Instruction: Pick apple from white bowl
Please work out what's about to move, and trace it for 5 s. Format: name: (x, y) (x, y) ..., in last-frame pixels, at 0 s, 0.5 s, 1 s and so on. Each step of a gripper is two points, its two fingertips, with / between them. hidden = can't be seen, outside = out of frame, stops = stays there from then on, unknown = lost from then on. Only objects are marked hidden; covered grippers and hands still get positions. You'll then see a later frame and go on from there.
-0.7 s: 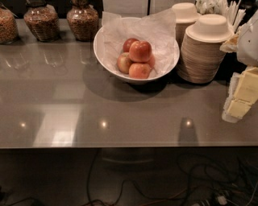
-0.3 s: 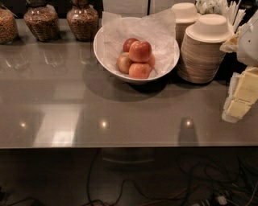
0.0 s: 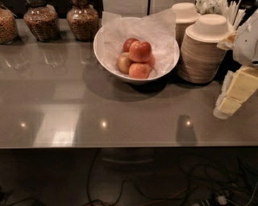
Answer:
robot gripper with yellow fingers: (220, 116)/(218, 45) (190, 97)/(205, 32) (169, 79)/(190, 22) (152, 65)/(176, 15) (146, 62)/(171, 15) (141, 63)/(166, 17) (129, 64)/(154, 22) (126, 65)/(151, 26) (124, 66)/(148, 30) (123, 66)/(145, 35) (123, 61)/(140, 39)

